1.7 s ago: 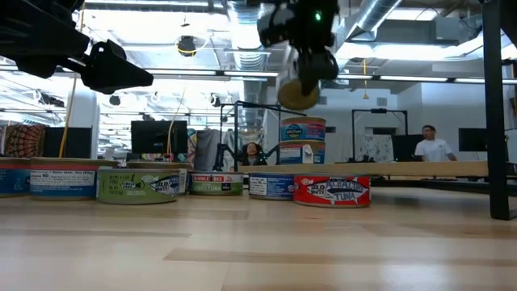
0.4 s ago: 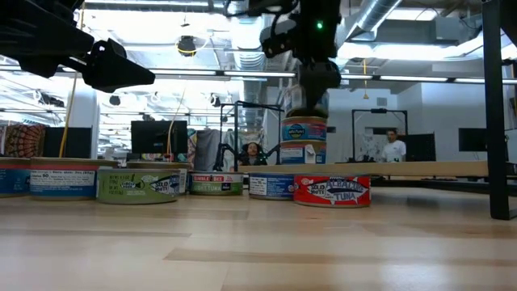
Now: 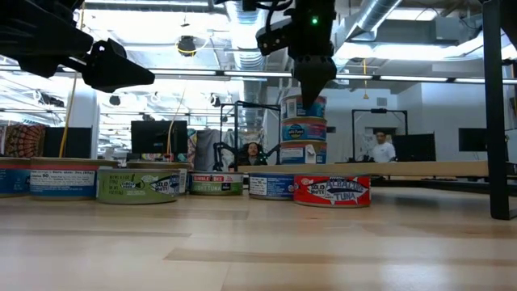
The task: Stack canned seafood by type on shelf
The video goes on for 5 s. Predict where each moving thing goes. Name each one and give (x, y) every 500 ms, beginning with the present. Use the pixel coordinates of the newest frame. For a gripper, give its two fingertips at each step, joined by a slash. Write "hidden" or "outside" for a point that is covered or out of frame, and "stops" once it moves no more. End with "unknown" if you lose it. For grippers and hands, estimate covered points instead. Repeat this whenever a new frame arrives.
blue and pink tuna can: (74, 179) (74, 179) (74, 179) (74, 179) (76, 179) (77, 179) (82, 179) (70, 180) (52, 180) (38, 180) (35, 180)
robot's left gripper: (152, 79)/(97, 51) (145, 94)/(87, 71) (122, 133)/(70, 129) (81, 162)/(40, 175) (63, 168)/(40, 179) (47, 165)/(30, 171) (44, 177)/(44, 177) (20, 177)/(19, 177) (2, 176)/(2, 176) outside outside
robot's right gripper: (307, 107)/(305, 93) (258, 77)/(270, 71) (204, 138)/(220, 132) (215, 83)/(225, 83) (225, 78)/(234, 80) stops

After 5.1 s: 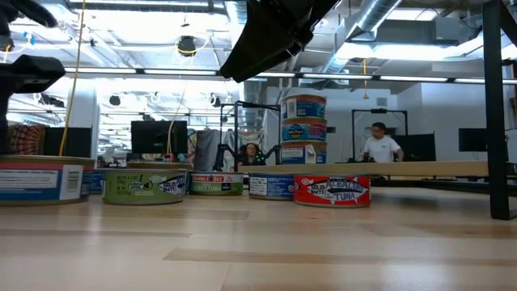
blue and pink tuna can: (35, 180) (55, 174) (72, 169) (75, 164) (76, 162) (77, 175) (78, 179) (83, 179) (90, 179) (80, 174) (50, 161)
green tuna can: (143, 187) (143, 187) (143, 187) (144, 187) (145, 187) (147, 187) (147, 187) (147, 187) (148, 187) (150, 187) (153, 187)
robot's left gripper: outside (34, 171)/(34, 172) (46, 142)/(46, 142) (56, 133)/(56, 133) (65, 129)/(65, 129) (67, 127)/(67, 127) (76, 145)/(66, 149) (78, 153)/(51, 166) (66, 172)/(56, 179) (22, 193)/(22, 194) (16, 195)/(16, 195)
robot's right gripper: (223, 77)/(234, 80) (214, 67)/(228, 75) (184, 71)/(203, 83) (123, 125)/(142, 108) (83, 121)/(116, 103) (83, 126)/(114, 102) (105, 141)/(135, 116) (115, 150)/(143, 123) (115, 150)/(143, 124) (113, 148)/(145, 126) (109, 148)/(142, 128)

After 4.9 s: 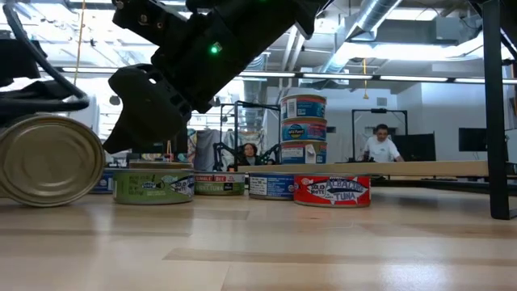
blue and pink tuna can: (48, 161) (54, 161) (59, 161) (109, 162) (139, 163) (141, 163) (136, 163) (130, 162) (155, 116) (227, 49) (284, 52)
green tuna can: (153, 187) (153, 187) (153, 187) (187, 186) (204, 186) (204, 186) (204, 186) (206, 186) stops
robot's left gripper: (24, 193)/(23, 193) (33, 136)/(28, 138) (41, 107)/outside (66, 154)/(40, 155) (92, 112)/(58, 116) (95, 110)/(53, 119) (95, 70)/(54, 56) (82, 85)/(26, 63) (84, 17)/outside (110, 21)/outside (134, 41)/(112, 9)
robot's right gripper: (112, 147)/(145, 126) (133, 140)/(160, 123) (163, 142)/(189, 130) (156, 136)/(186, 126) (127, 106)/(176, 115) (107, 102)/(166, 109) (112, 145)/(166, 139) (102, 153)/(144, 148) (155, 100)/(174, 96) (238, 40)/(248, 34) (288, 51)/(292, 37)

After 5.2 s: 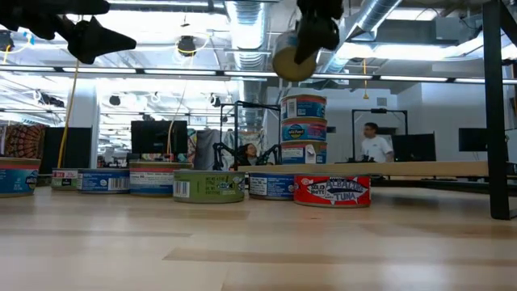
blue and pink tuna can: (296, 57) (300, 74) (301, 80) (303, 84) stops
blue and pink pull-tab tuna can: (161, 179) (161, 179) (161, 179) (161, 179) (161, 179) (161, 179) (161, 179) (161, 179) (162, 173) (163, 164) (158, 163)
robot's left gripper: (134, 42)/(111, 10) (133, 41)/(107, 7) (133, 41)/(107, 7) (130, 38)/(99, 0) (107, 85)/(70, 53) (100, 128)/(68, 117) (137, 132)/(109, 151) (149, 151)/(136, 174) (147, 176)/(145, 179) (141, 189)/(141, 189) (138, 193)/(138, 193)
robot's right gripper: (297, 62)/(299, 47) (302, 79)/(302, 65) (305, 86)/(304, 73) (306, 91)/(303, 75) (274, 53)/(280, 43) (200, 76)/(222, 85) (200, 85)/(224, 95) (202, 88)/(226, 97) stops

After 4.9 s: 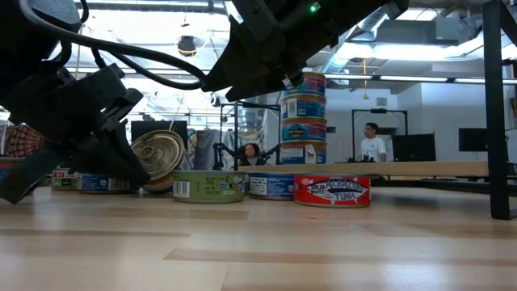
blue and pink pull-tab tuna can: (159, 162) (152, 163) (144, 163) (143, 163) (140, 163) (133, 162) (123, 161) (110, 161) (96, 160) (99, 156) (105, 150)
robot's left gripper: (138, 192)/(138, 192) (130, 199)/(130, 199) (123, 129)/(119, 129) (158, 122)/(146, 122) (150, 149)/(133, 144) (141, 148)/(116, 141) (130, 140)/(90, 134) (131, 129)/(87, 118) (125, 71)/(83, 53) (86, 50)/(22, 11) (90, 56)/(30, 21)
robot's right gripper: (203, 90)/(227, 99) (205, 95)/(229, 103) (208, 98)/(231, 106) (207, 98)/(231, 106) (189, 97)/(215, 109) (155, 133)/(185, 137) (143, 120)/(169, 124) (138, 105)/(156, 119) (96, 127)/(126, 135) (92, 127)/(118, 137) (113, 153)/(125, 156)

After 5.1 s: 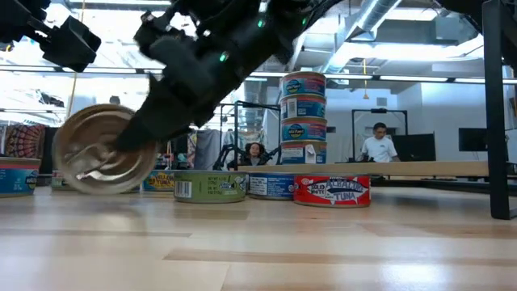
blue and pink pull-tab tuna can: (106, 149) (207, 56) (270, 50) (280, 40) (293, 48) (307, 57) stops
robot's left gripper: (91, 57)/(33, 25) (108, 54)/(64, 28) (122, 46)/(87, 24) (119, 52)/(83, 31) (118, 53)/(81, 34) (115, 45)/(70, 28) (115, 43)/(70, 25) (110, 41)/(58, 22) (107, 39)/(52, 21) stops
robot's right gripper: (124, 138)/(134, 143) (218, 37)/(222, 52) (277, 47)/(283, 60) (287, 38)/(292, 56) (305, 46)/(311, 64) (305, 49)/(312, 69) (300, 59)/(310, 81) (307, 53)/(319, 77) (311, 46)/(324, 70) (312, 39)/(326, 64) (313, 41)/(329, 65)

